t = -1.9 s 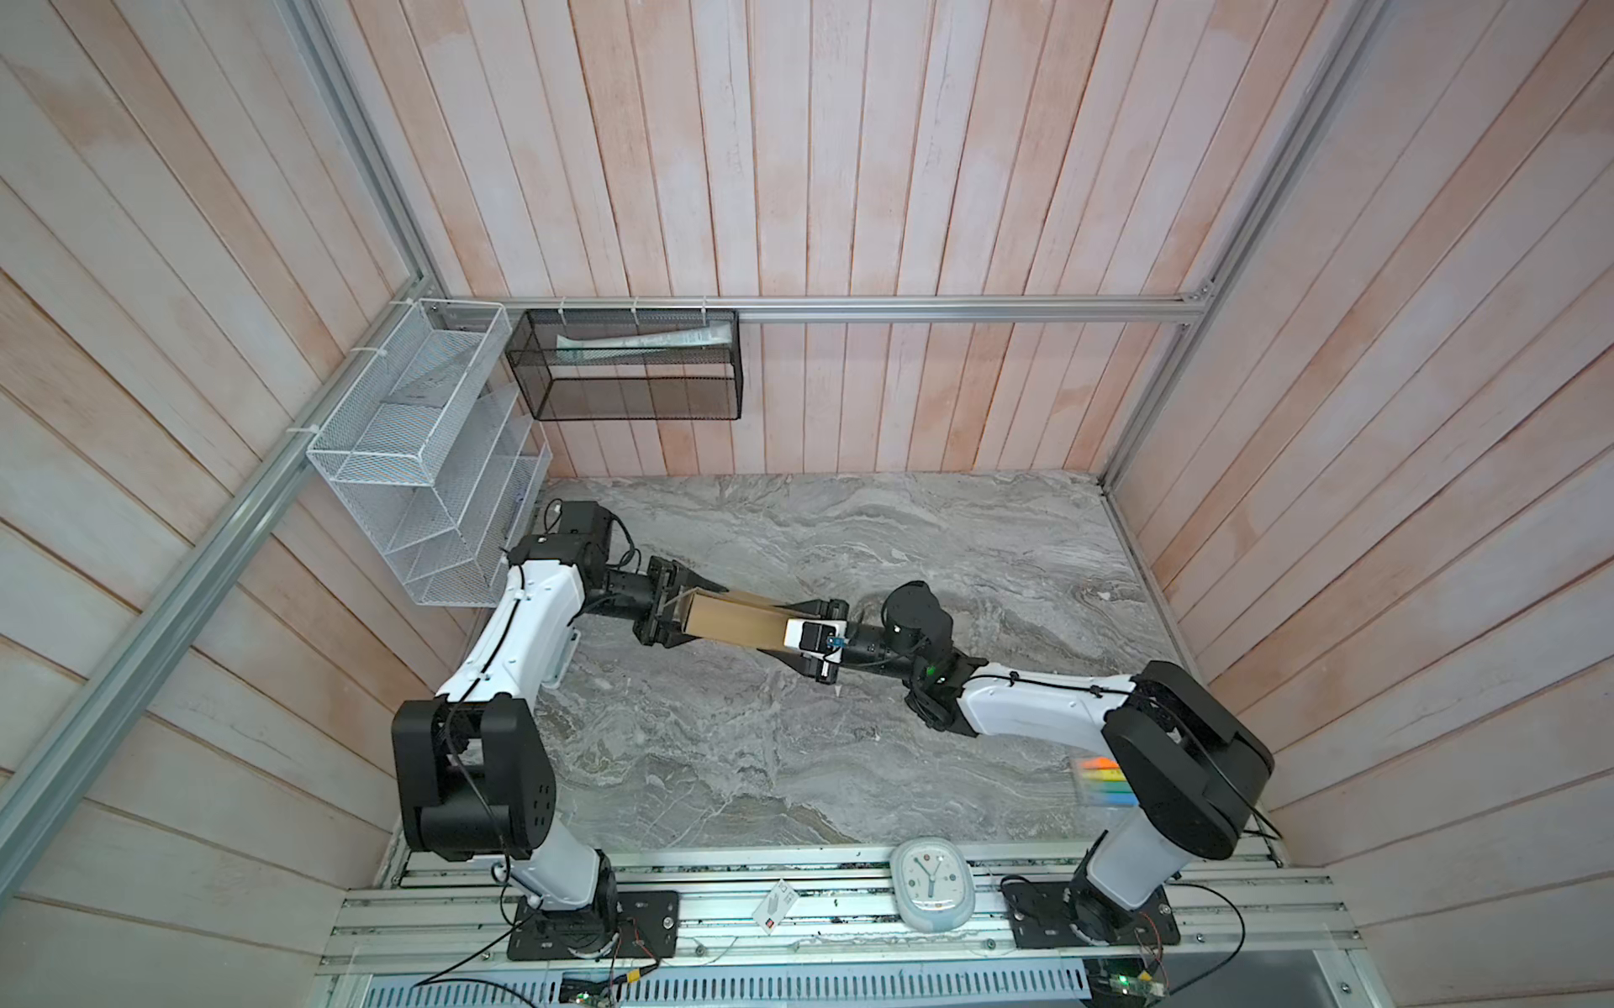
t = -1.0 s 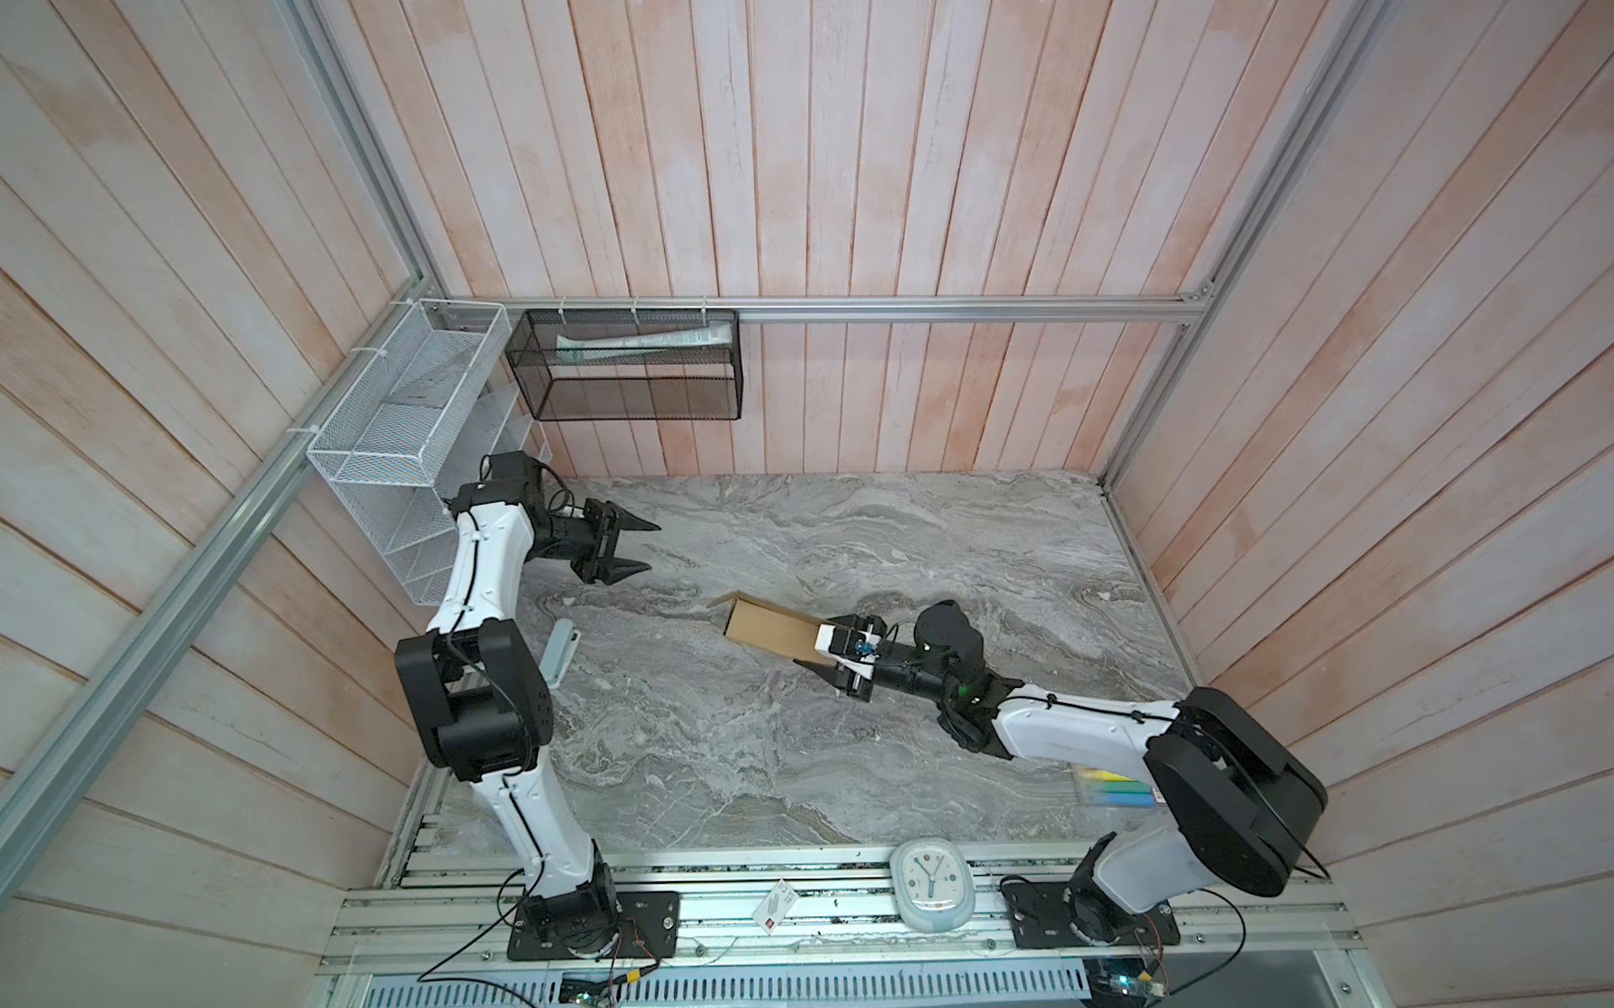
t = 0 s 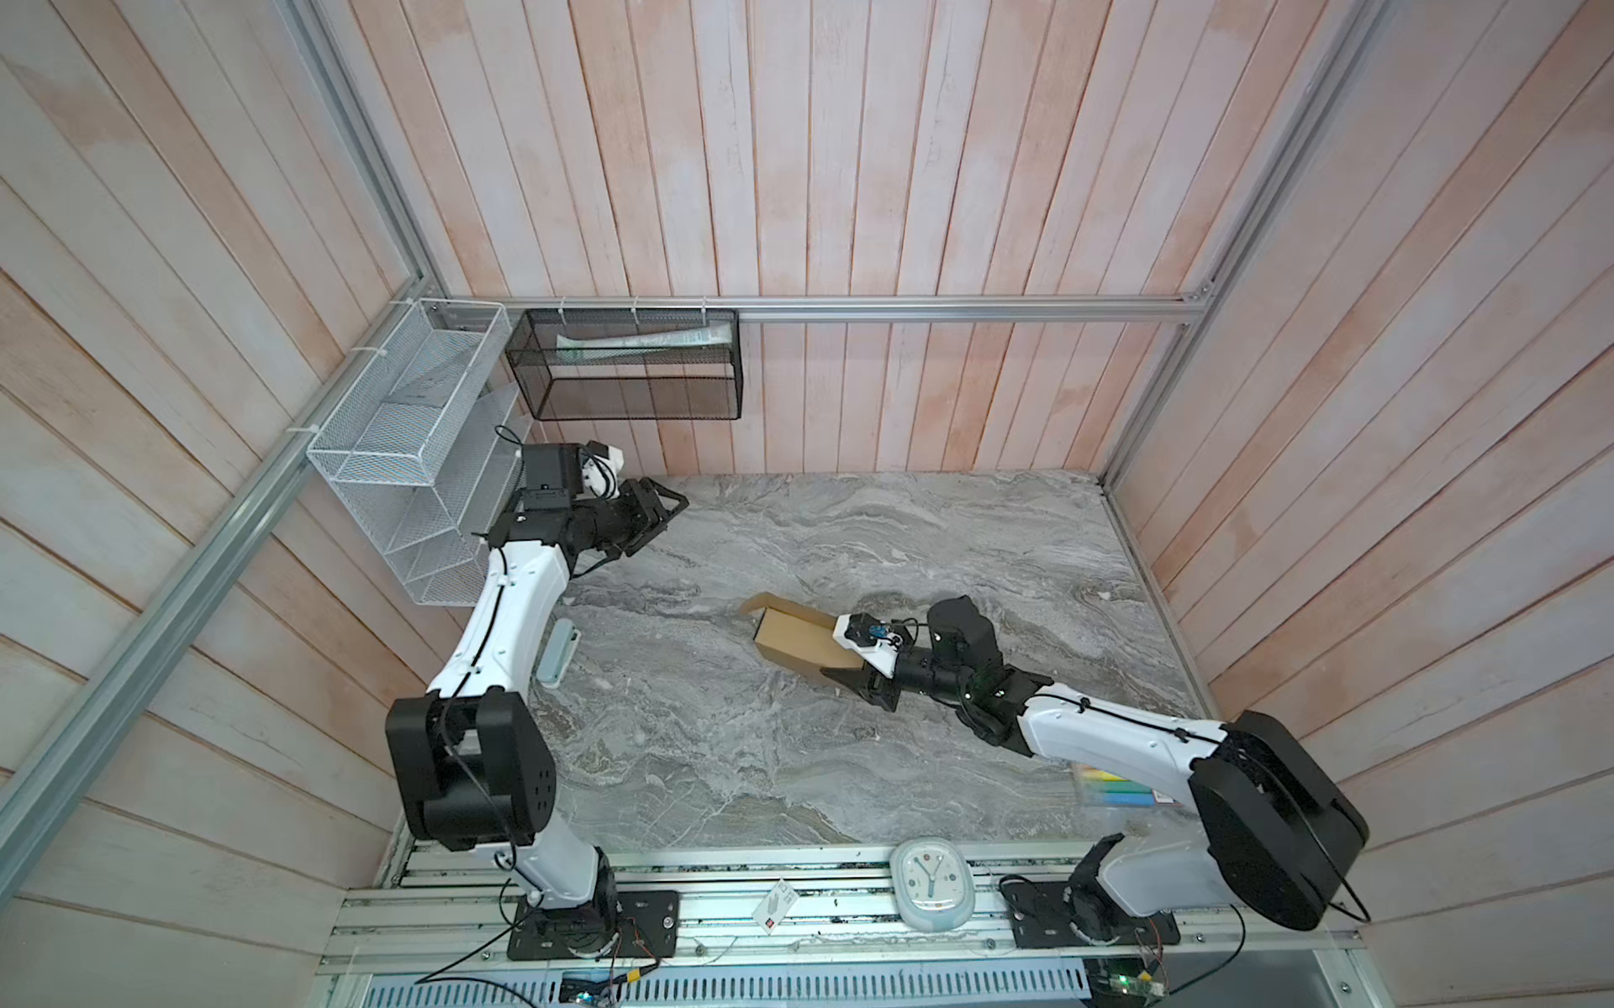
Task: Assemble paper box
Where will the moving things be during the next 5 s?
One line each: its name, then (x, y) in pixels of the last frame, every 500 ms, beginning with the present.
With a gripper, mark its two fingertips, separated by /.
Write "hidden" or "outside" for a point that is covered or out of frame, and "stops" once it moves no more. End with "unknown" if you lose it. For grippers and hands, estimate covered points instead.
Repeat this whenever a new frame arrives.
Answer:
robot's left gripper: (666, 522)/(686, 502) (662, 524)/(688, 521) (692, 560)/(717, 570) (730, 586)/(758, 606) (732, 596)/(759, 612) (747, 604)/(762, 612) (760, 612)/(770, 618) stops

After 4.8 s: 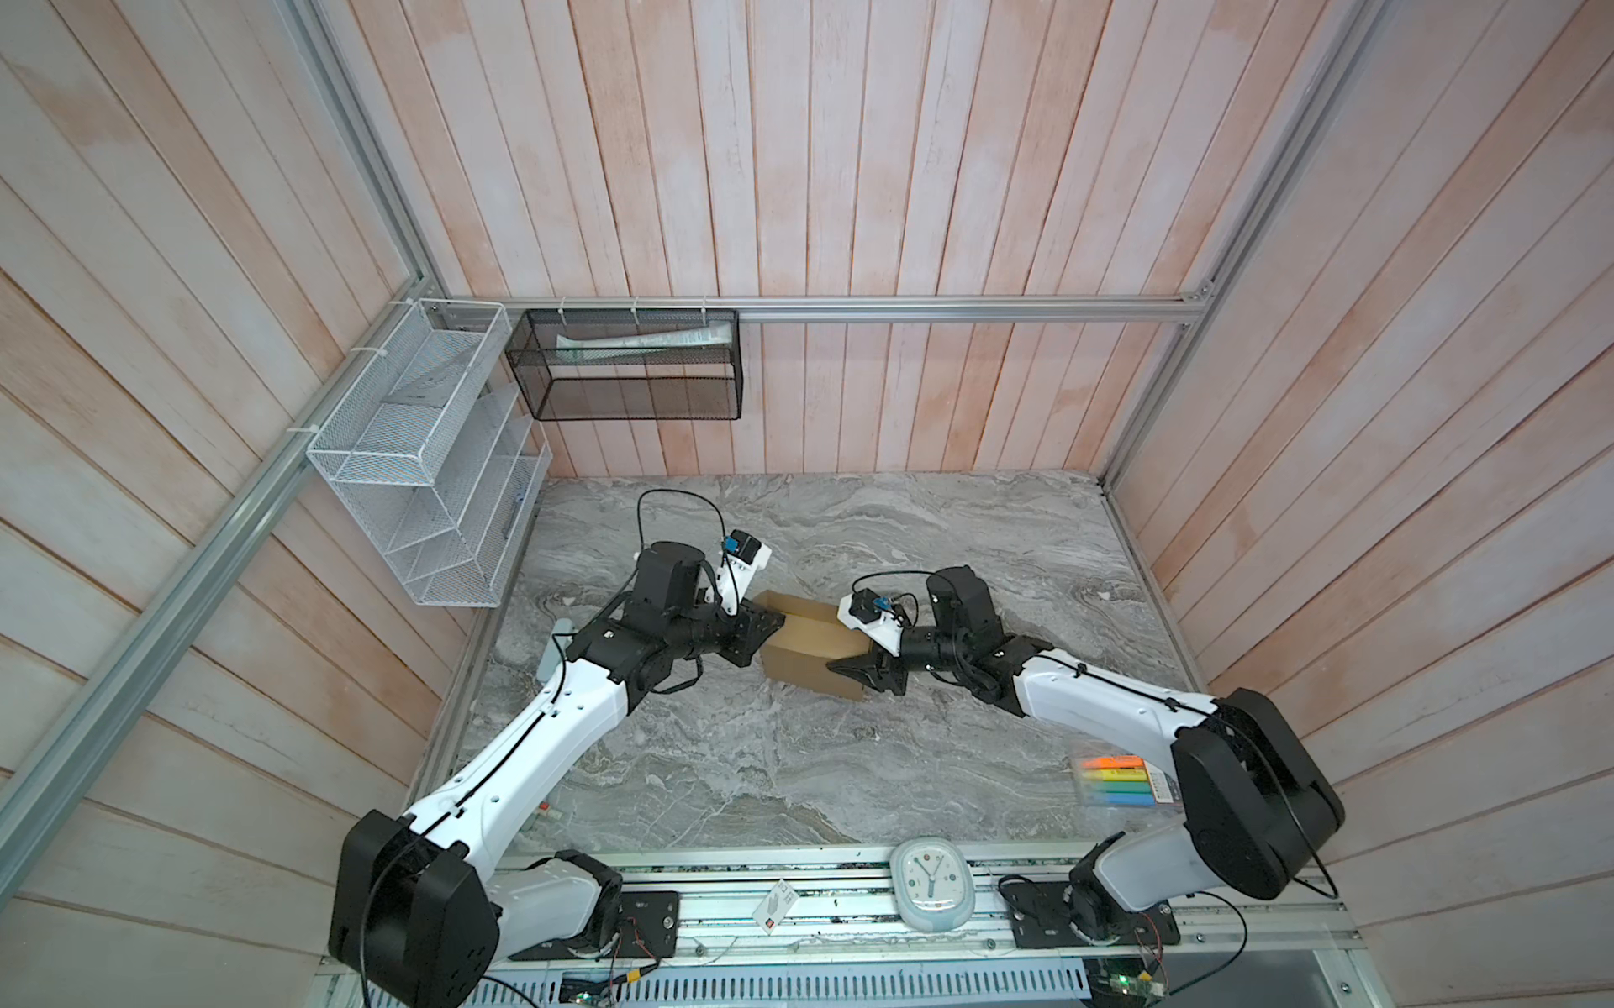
robot's left gripper: (776, 617)/(784, 621) (752, 603)/(766, 610) (741, 602)/(755, 608) (757, 605)/(761, 607) stops

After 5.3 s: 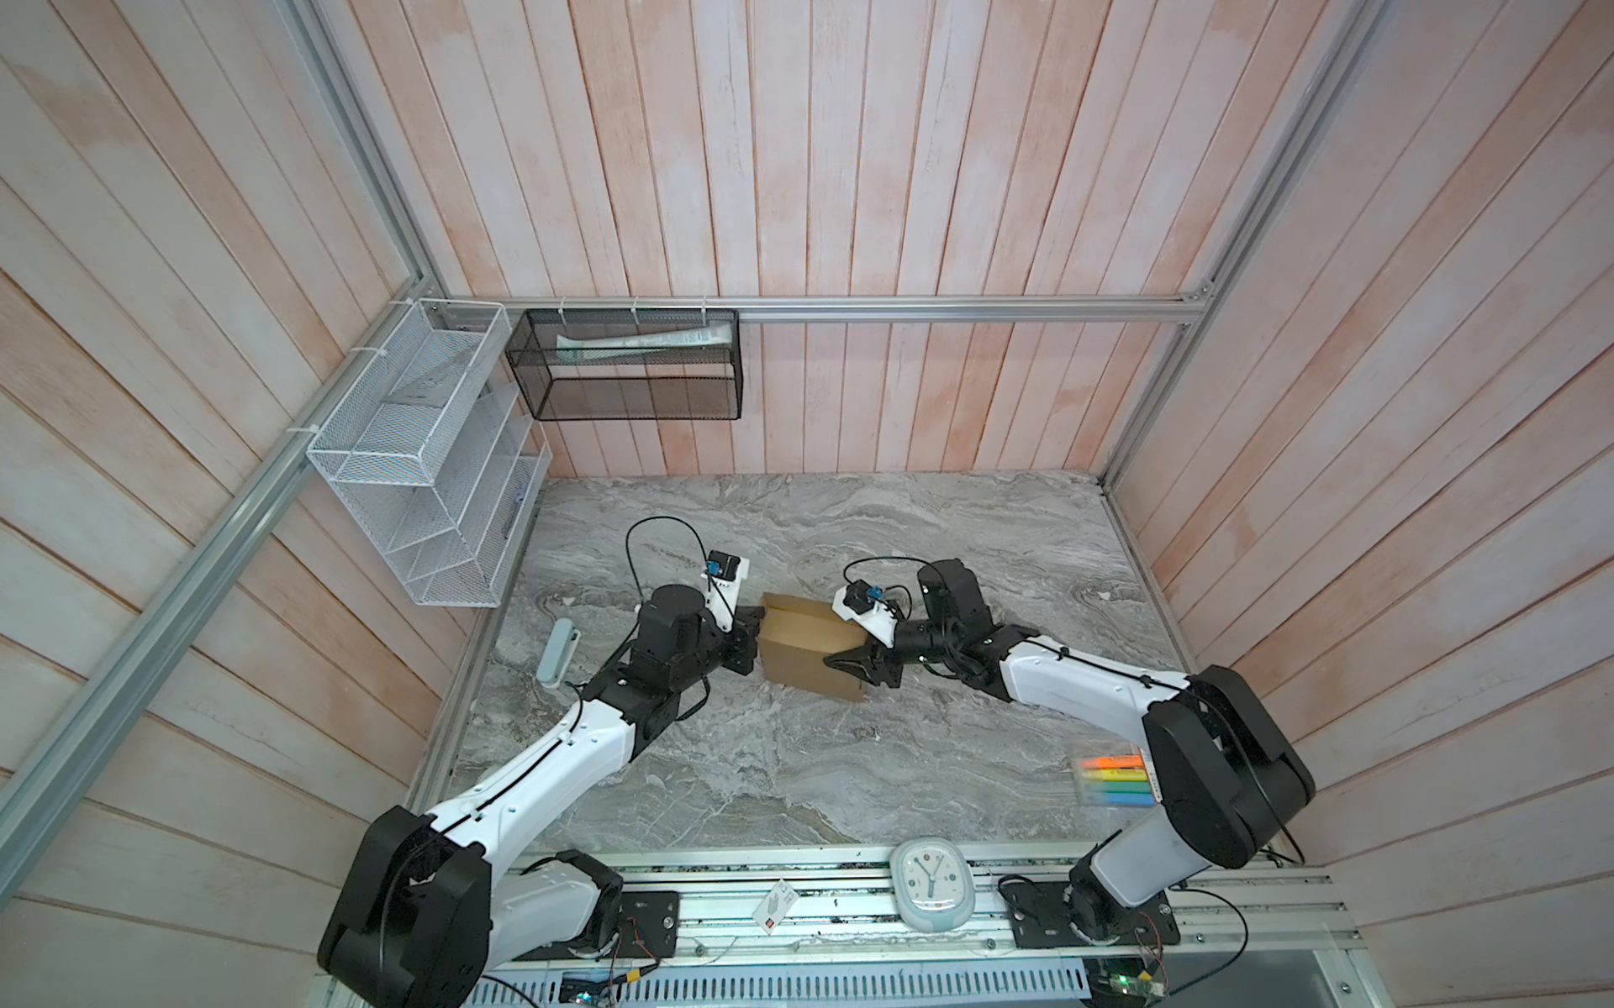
robot's right gripper: (825, 661)/(832, 634) (825, 658)/(833, 625) (827, 655)/(836, 618) (836, 640)/(847, 601) (864, 602)/(878, 575) (891, 612)/(908, 595) (882, 636)/(899, 624) (873, 646)/(888, 636) (870, 647)/(884, 637) (868, 652)/(881, 643) (860, 653)/(872, 644)

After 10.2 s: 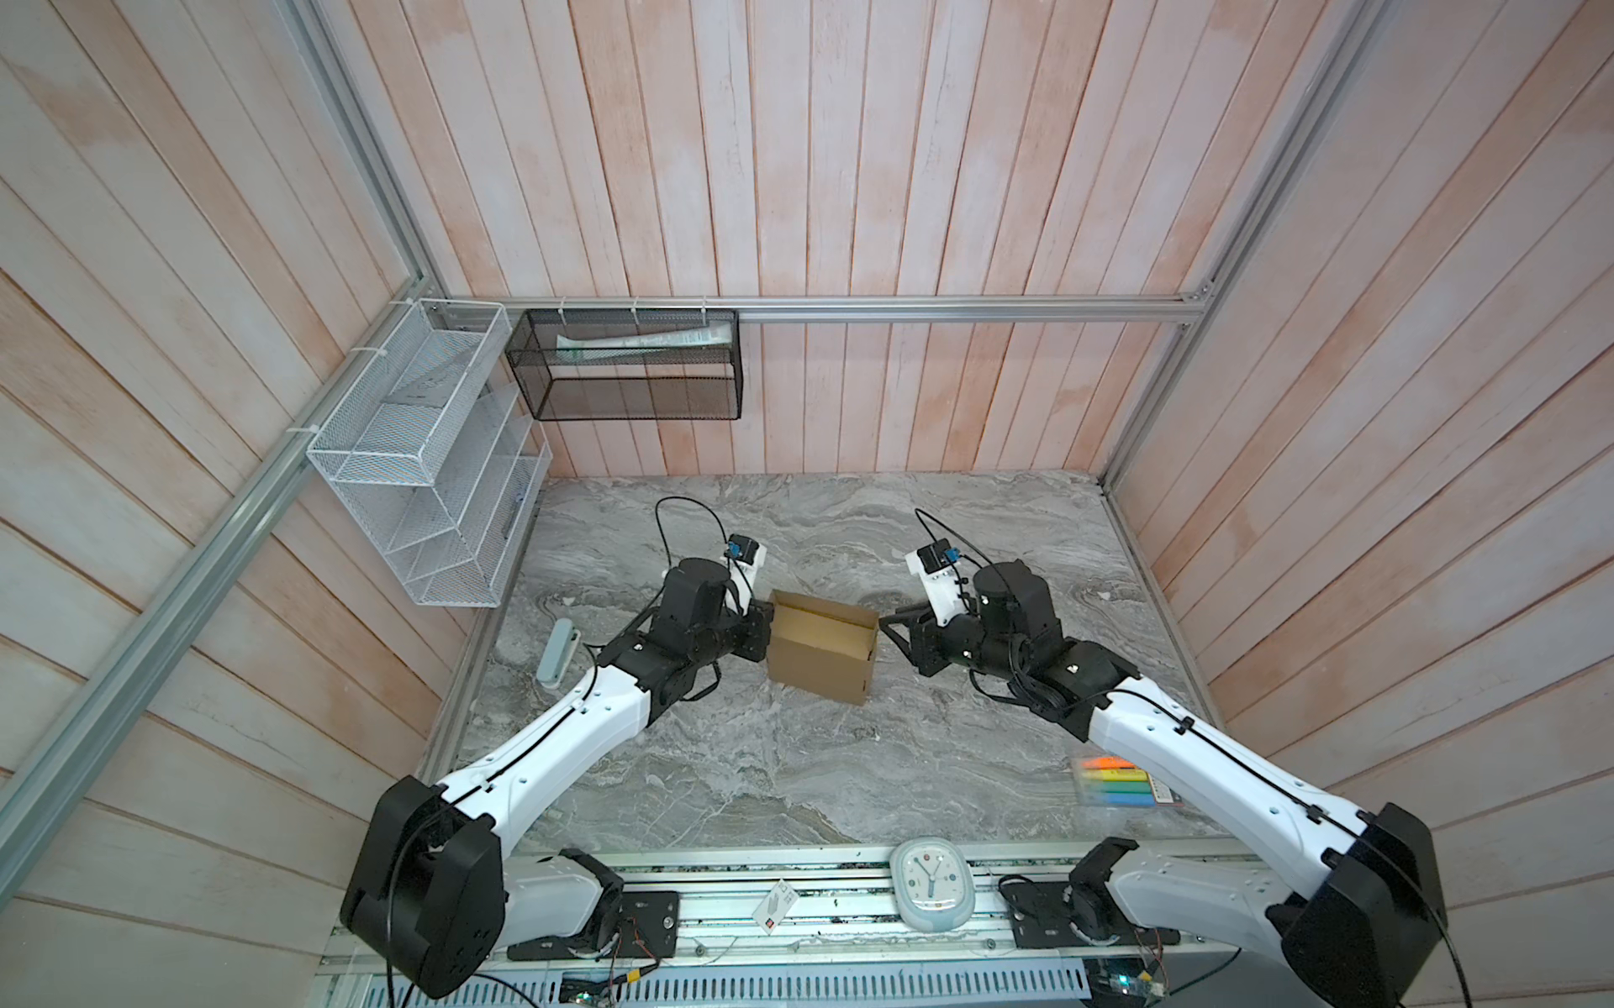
robot's right gripper: (881, 622)/(895, 615) (876, 613)/(891, 608) (867, 618)/(879, 613) (866, 621)/(878, 616) (868, 621)/(876, 617) (864, 626)/(875, 620) (846, 632)/(873, 604) (835, 650)/(861, 602) (834, 648)/(857, 597) (826, 648)/(847, 593) (824, 648)/(842, 600)

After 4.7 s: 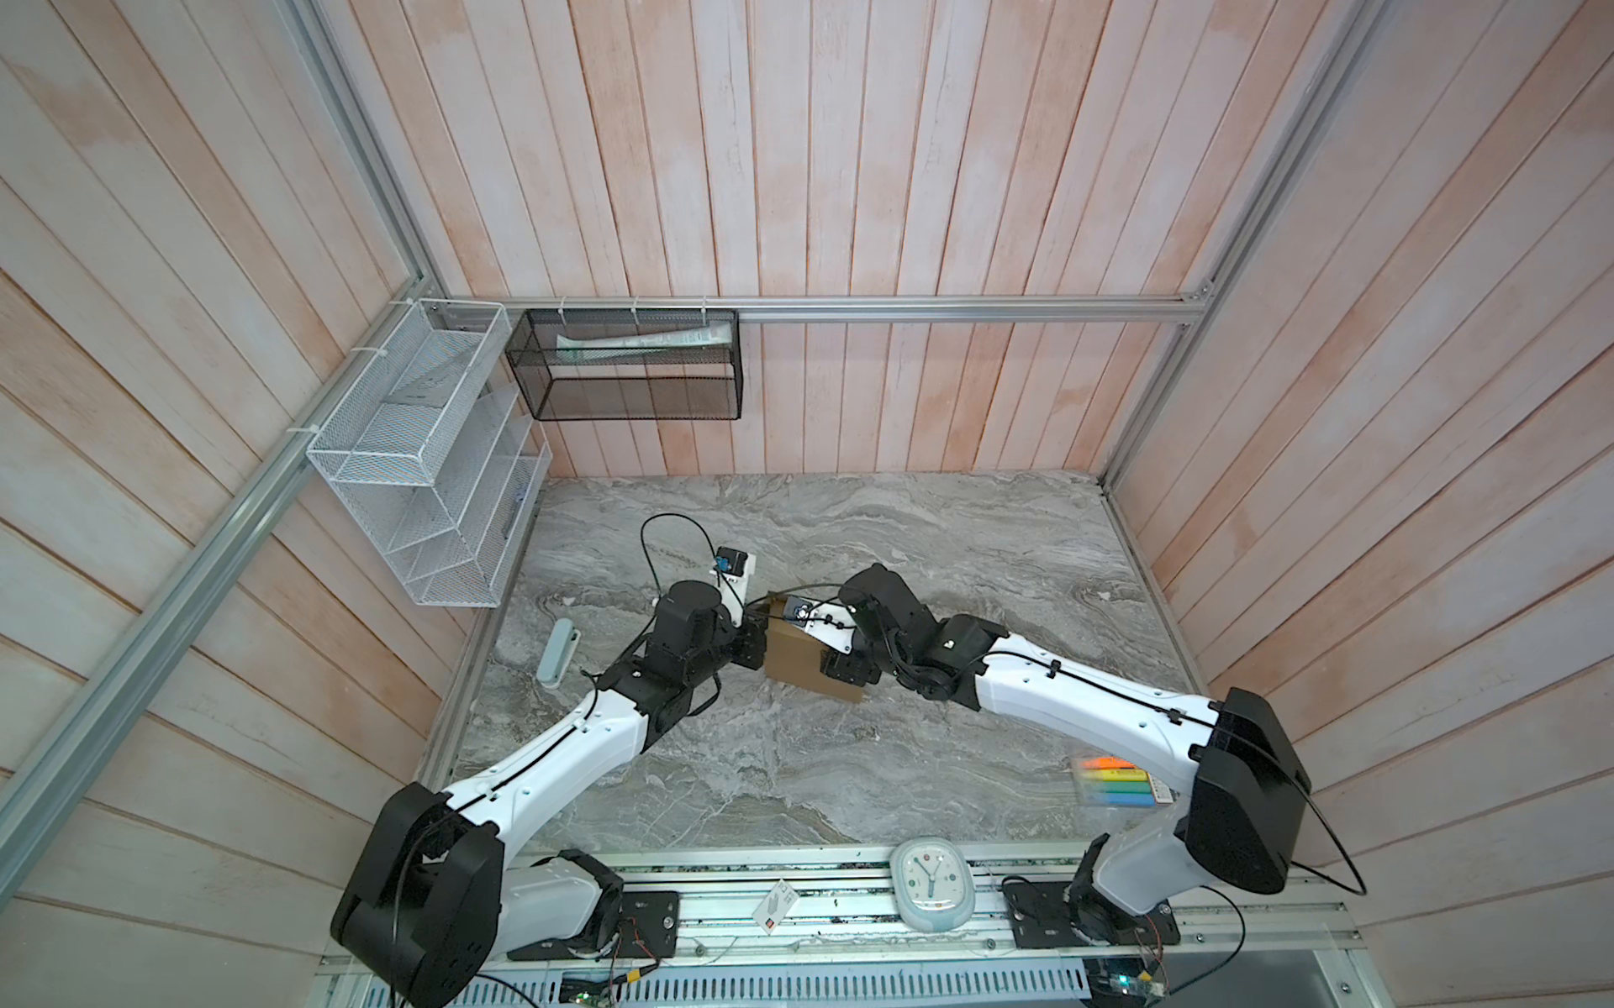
robot's left gripper: (767, 610)/(768, 610) (767, 610)/(768, 610) (766, 611)/(767, 611) (762, 616)/(767, 617) (751, 625)/(761, 628) (722, 628)/(739, 629) (713, 614)/(736, 612) (729, 607)/(747, 602) (737, 603)/(754, 597) (745, 597)/(761, 591) (751, 600)/(766, 594)

